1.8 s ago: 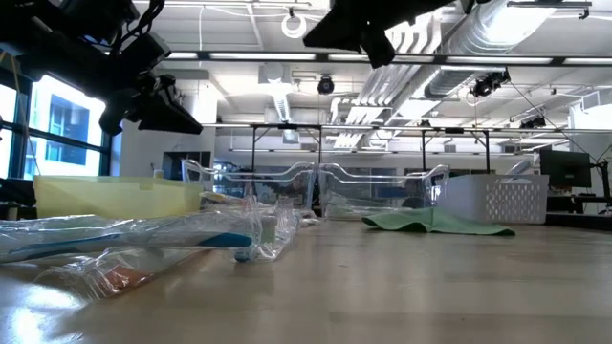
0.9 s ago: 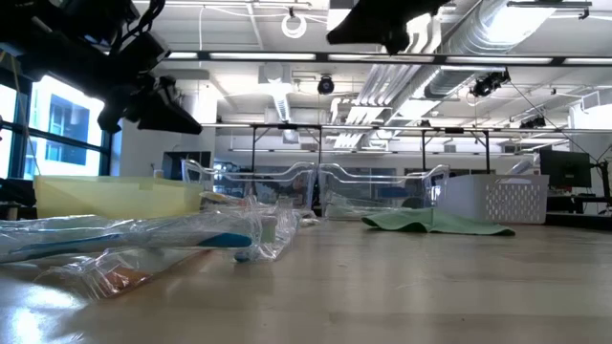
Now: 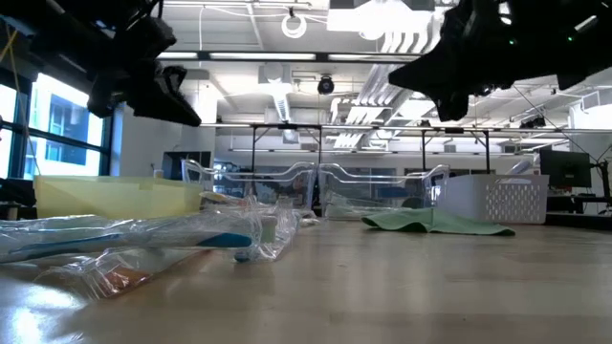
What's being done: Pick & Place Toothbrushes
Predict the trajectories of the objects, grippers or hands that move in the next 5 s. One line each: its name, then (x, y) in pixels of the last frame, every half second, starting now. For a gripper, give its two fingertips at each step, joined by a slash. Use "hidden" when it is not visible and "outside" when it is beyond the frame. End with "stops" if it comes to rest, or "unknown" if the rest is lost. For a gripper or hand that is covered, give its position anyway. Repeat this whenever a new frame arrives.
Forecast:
robot's left gripper: (200, 123)/(200, 123) (212, 143)/(212, 144) (248, 145)/(248, 145) (257, 178)/(257, 178) (255, 204)/(255, 204) (250, 203)/(250, 203) (241, 216)/(241, 216) (237, 223)/(237, 223) (250, 163)/(250, 163) (184, 193)/(184, 193) (206, 174)/(206, 174)
robot's right gripper: (390, 77)/(390, 77) (392, 53)/(392, 53) (393, 49)/(393, 49) (393, 53)/(393, 54) (393, 53)/(393, 54) (393, 53)/(393, 54) (393, 54)/(393, 54) (393, 54)/(393, 54) (394, 57)/(394, 57) (396, 62)/(396, 63) (398, 60)/(398, 60)

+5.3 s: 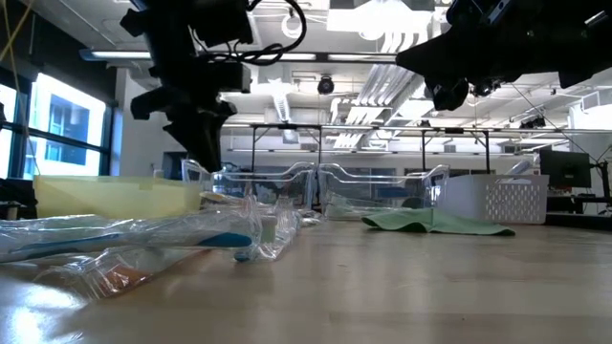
wrapped grey toothbrush: (253, 216) (253, 216) (253, 216) (253, 216) (254, 216) (255, 216) (256, 216) (270, 198) (293, 169) (316, 140) (334, 59)
robot's left gripper: (216, 170)/(213, 171) (217, 182)/(208, 185) (215, 202)/(209, 202) (212, 203)/(205, 202) (214, 212)/(208, 212) (204, 232)/(197, 233) (202, 233)/(199, 233) (201, 233)/(201, 233) (222, 217)/(222, 217) (264, 171)/(264, 171) (326, 67)/(326, 67)
robot's right gripper: (398, 60)/(398, 60) (398, 60)/(398, 60) (398, 60)/(398, 60) (398, 60)/(398, 60) (398, 60)/(398, 60) (398, 60)/(398, 60) (398, 60)/(398, 60) (398, 60)/(398, 60) (400, 58)/(400, 58) (410, 32)/(410, 33) outside

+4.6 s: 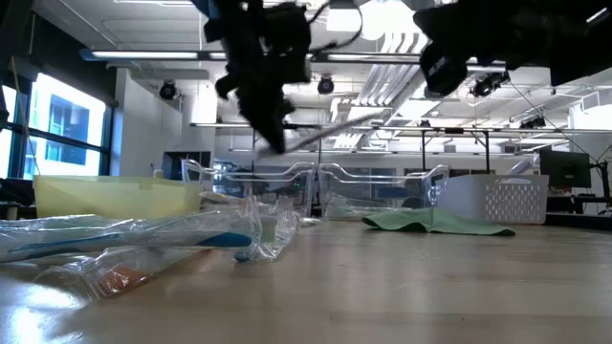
wrapped grey toothbrush: (320, 134) (337, 40) (344, 2) (343, 1) (342, 1) (344, 1) (371, 18) (404, 40) (447, 92) (471, 136) hidden
robot's left gripper: (280, 152)/(280, 152) (332, 44)/(332, 44) outside outside outside outside outside outside (282, 25)/(277, 23) (282, 35)/(277, 34) (282, 35)/(277, 34)
robot's right gripper: (415, 20)/(415, 20) outside outside outside outside outside outside outside (435, 65)/(439, 65) (455, 110)/(459, 109) (453, 142)/(457, 142)

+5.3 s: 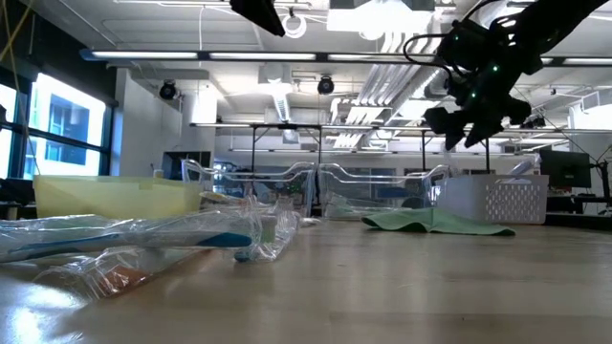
robot's left gripper: (281, 35)/(276, 34) (281, 36)/(276, 34) (282, 35)/(277, 33) (293, 45)/(293, 45) (271, 55)/(271, 55) (228, 55)/(228, 55) (221, 58)/(221, 58) (221, 59)/(221, 59) (228, 59)/(228, 59) (233, 123)/(233, 123) (232, 150)/(232, 150)
robot's right gripper: (450, 146)/(467, 144) (438, 120)/(452, 122) (406, 85)/(410, 88) (399, 73)/(399, 73) (392, 42)/(392, 42) (392, 21)/(392, 21) (390, 25)/(390, 25) (388, 12)/(388, 12) stops

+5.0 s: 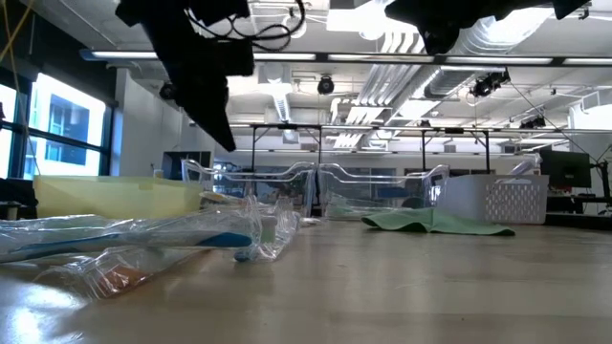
wrapped green and white toothbrush: (279, 221) (279, 221) (279, 221) (279, 221) (279, 221) (279, 221) (286, 221) (294, 215) (306, 179) (324, 118) (317, 84)
robot's left gripper: (232, 150)/(232, 150) (259, 172)/(259, 172) (258, 174)/(260, 175) (257, 183)/(263, 185) (260, 212)/(267, 215) (253, 232)/(258, 238) (256, 234)/(259, 237) (267, 224)/(267, 224) (295, 178)/(295, 178) (312, 107)/(312, 107) (298, 81)/(298, 81)
robot's right gripper: (388, 12)/(388, 12) (391, 21)/(391, 21) (393, 27)/(393, 27) (393, 28)/(393, 28) (395, 33)/(395, 33) (395, 34)/(395, 34) (395, 34)/(395, 34) (395, 33)/(395, 33) (400, 4)/(400, 4) outside (382, 7)/(382, 7)

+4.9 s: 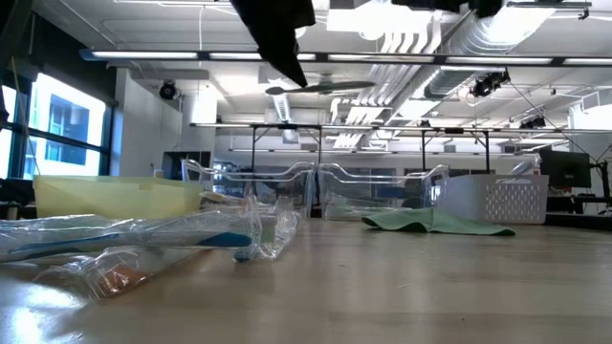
wrapped green and white toothbrush: (320, 88) (313, 75) (311, 70) (309, 69) (307, 68) (305, 66) (304, 58) (307, 56) (311, 56) stops
robot's left gripper: (303, 85)/(303, 85) (296, 70)/(296, 70) (297, 66)/(297, 66) (296, 65)/(296, 65) (296, 63)/(296, 63) (292, 64)/(292, 64) (295, 52)/(295, 52) (295, 52)/(295, 52) (298, 53)/(298, 53) (306, 53)/(306, 53) (307, 49)/(307, 49)
robot's right gripper: outside (356, 36)/(361, 27) (338, 70)/(343, 55) (339, 66)/(341, 59) (344, 65)/(344, 65) (340, 63)/(343, 53) (335, 74)/(340, 59) (337, 64)/(337, 64) (341, 65)/(342, 60) (344, 57)/(349, 35) (345, 57)/(348, 39)

